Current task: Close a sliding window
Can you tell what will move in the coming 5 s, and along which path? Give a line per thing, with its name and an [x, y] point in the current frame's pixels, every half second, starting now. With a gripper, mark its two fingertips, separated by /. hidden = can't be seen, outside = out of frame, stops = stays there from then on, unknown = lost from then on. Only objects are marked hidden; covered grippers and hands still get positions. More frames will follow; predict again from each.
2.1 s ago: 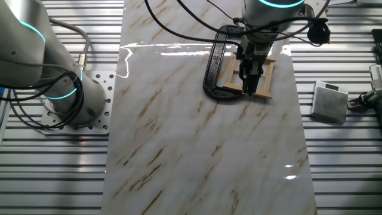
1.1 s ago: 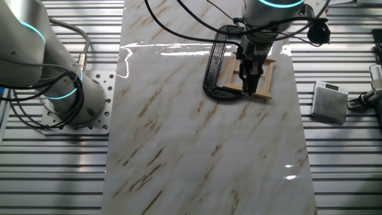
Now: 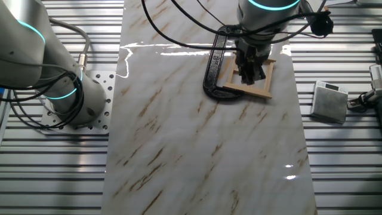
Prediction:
gripper: [242, 74]/[245, 82] [243, 78]/[243, 78] [243, 78]/[243, 78] [243, 78]/[243, 78] [242, 77]/[242, 77] [248, 62]/[248, 62] [253, 46]/[253, 46] [252, 44]/[252, 44] [253, 44]/[253, 44] [238, 47]/[238, 47] [240, 53]/[240, 53]

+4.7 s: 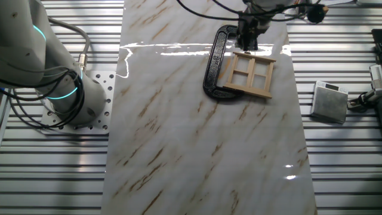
gripper: [238, 50]/[238, 50] [241, 57]/[241, 57] [241, 58]/[241, 58] [241, 58]/[241, 58] [242, 57]/[242, 57] [242, 58]/[242, 58] [243, 60]/[243, 60] [244, 59]/[244, 59] [244, 56]/[243, 60] [244, 50]/[242, 66] [244, 49]/[242, 66]

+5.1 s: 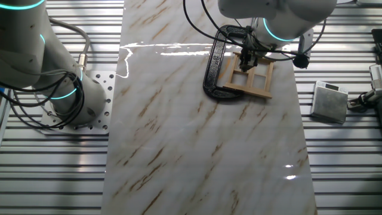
gripper: [244, 49]/[242, 65] [244, 50]/[242, 66] [245, 50]/[242, 67] [245, 51]/[242, 67] [245, 47]/[242, 69] [247, 42]/[243, 70] [246, 41]/[242, 69] [247, 41]/[243, 68] [246, 41]/[242, 69] [244, 45]/[241, 67] [244, 46]/[241, 68]

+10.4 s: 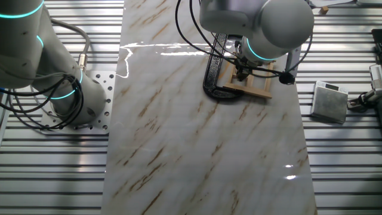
gripper: [242, 52]/[239, 74] [242, 54]/[239, 76] [243, 48]/[240, 71] [249, 42]/[245, 64] [252, 37]/[248, 60] [252, 36]/[247, 58] [251, 36]/[246, 58] [248, 38]/[244, 60] [248, 38]/[244, 60] [248, 38]/[244, 60] [246, 41]/[242, 62]

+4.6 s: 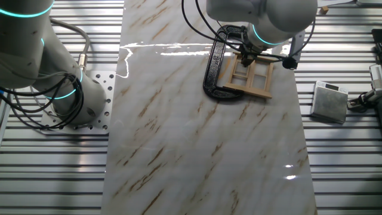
wooden sliding window sash: [241, 70] [241, 73] [240, 75] stops
gripper: [248, 39]/[244, 60] [246, 41]/[242, 63] [244, 44]/[241, 66] [242, 47]/[239, 69] [244, 41]/[240, 63] [242, 40]/[240, 63] [238, 48]/[241, 71] [237, 55]/[240, 72] [238, 61]/[239, 67] [238, 64]/[238, 64] [240, 76]/[240, 76]

